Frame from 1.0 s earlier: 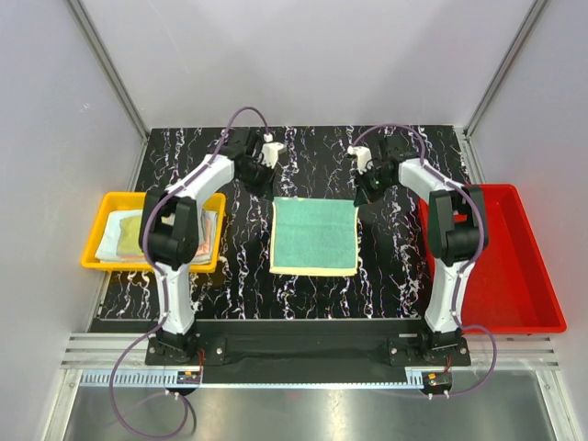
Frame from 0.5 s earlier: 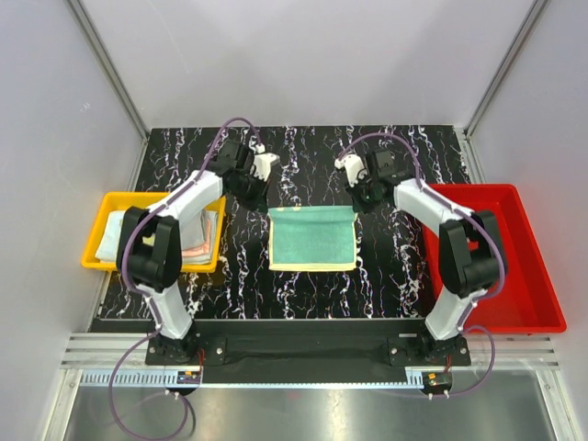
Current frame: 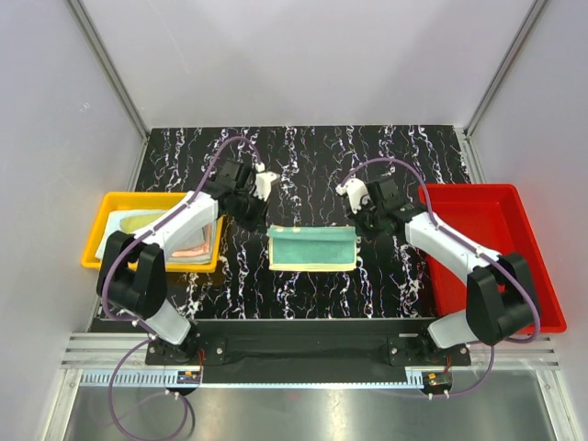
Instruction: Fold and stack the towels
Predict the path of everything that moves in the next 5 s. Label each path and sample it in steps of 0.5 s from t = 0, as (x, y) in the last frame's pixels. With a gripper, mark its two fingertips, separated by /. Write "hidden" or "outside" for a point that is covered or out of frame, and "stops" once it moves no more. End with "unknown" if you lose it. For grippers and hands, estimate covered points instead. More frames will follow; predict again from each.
green and yellow towel: (312, 248) (313, 251) (313, 254) (313, 255) (313, 255) (313, 255) (313, 255) (313, 255) (314, 255) (314, 256) (302, 256)
robot's left gripper: (265, 231)/(265, 231) (264, 255)/(264, 255) (260, 262)/(264, 264) (276, 254)/(280, 255) (274, 269)/(281, 268) (267, 258)/(277, 257) (260, 260)/(273, 257) (264, 260)/(276, 257) (267, 259)/(278, 256) (278, 257)/(278, 257) (263, 252)/(263, 252)
robot's right gripper: (358, 232)/(358, 232) (355, 253)/(355, 253) (356, 264)/(361, 260) (338, 253)/(338, 253) (340, 278)/(340, 278) (346, 265)/(346, 265) (350, 269)/(350, 269) (356, 267)/(356, 267) (355, 259)/(355, 259) (353, 257)/(353, 257) (353, 254)/(353, 254)

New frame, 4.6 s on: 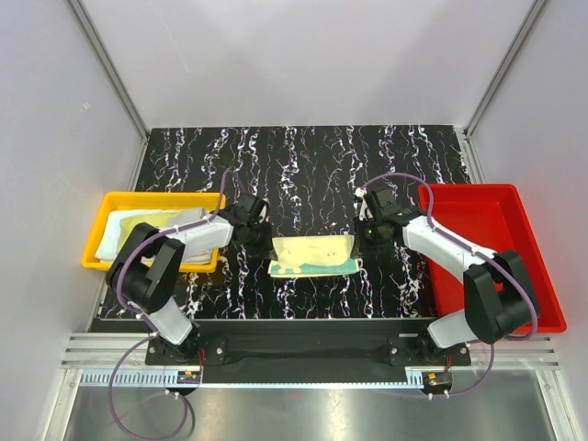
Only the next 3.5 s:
green and yellow towel: (314, 256) (298, 255) (267, 249) (211, 234) (177, 229) (169, 231) stops
robot's left gripper: (275, 257)/(275, 257) (260, 251)/(260, 251) (234, 242)/(234, 242) (173, 221)/(173, 221) (123, 216)/(123, 216) (102, 188)/(136, 177) (231, 202)/(258, 207) (243, 199)/(269, 206)
robot's right gripper: (352, 256)/(352, 256) (352, 253)/(352, 253) (351, 251)/(351, 251) (351, 250)/(351, 250) (349, 242)/(349, 242) (335, 238)/(360, 234) (343, 210)/(370, 208) (361, 200)/(390, 201)

